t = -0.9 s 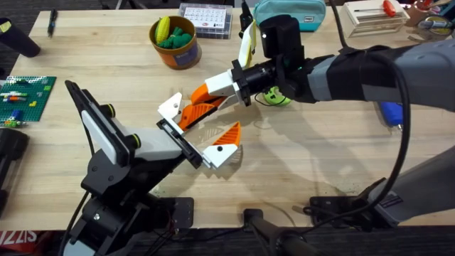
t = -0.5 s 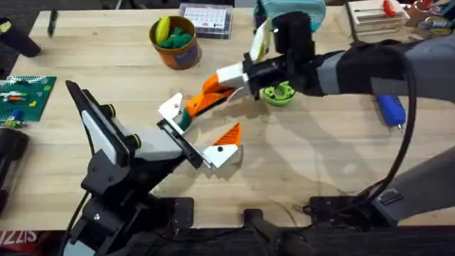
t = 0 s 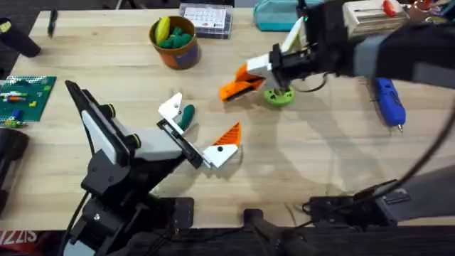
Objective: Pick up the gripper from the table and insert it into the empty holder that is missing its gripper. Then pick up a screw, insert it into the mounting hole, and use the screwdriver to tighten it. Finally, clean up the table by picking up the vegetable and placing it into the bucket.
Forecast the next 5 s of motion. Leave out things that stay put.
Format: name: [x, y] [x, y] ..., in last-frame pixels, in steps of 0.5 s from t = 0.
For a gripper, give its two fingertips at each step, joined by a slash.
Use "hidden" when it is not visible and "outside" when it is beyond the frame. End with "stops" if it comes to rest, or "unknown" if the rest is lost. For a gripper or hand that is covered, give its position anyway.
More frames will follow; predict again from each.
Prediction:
orange gripper finger piece: [235, 90] [294, 79] [316, 95] [324, 100] [324, 101] [325, 100] [325, 101] [323, 102] stops
robot's right gripper: [238, 79]/[238, 79] [298, 58]/[298, 58] [318, 80]/[318, 80] [326, 87]/[326, 87] [325, 89]/[328, 89] [315, 92]/[334, 93] [311, 96]/[344, 93] [318, 101]/[348, 87] [324, 100]/[347, 88] [324, 100]/[341, 91] [328, 99]/[336, 95]

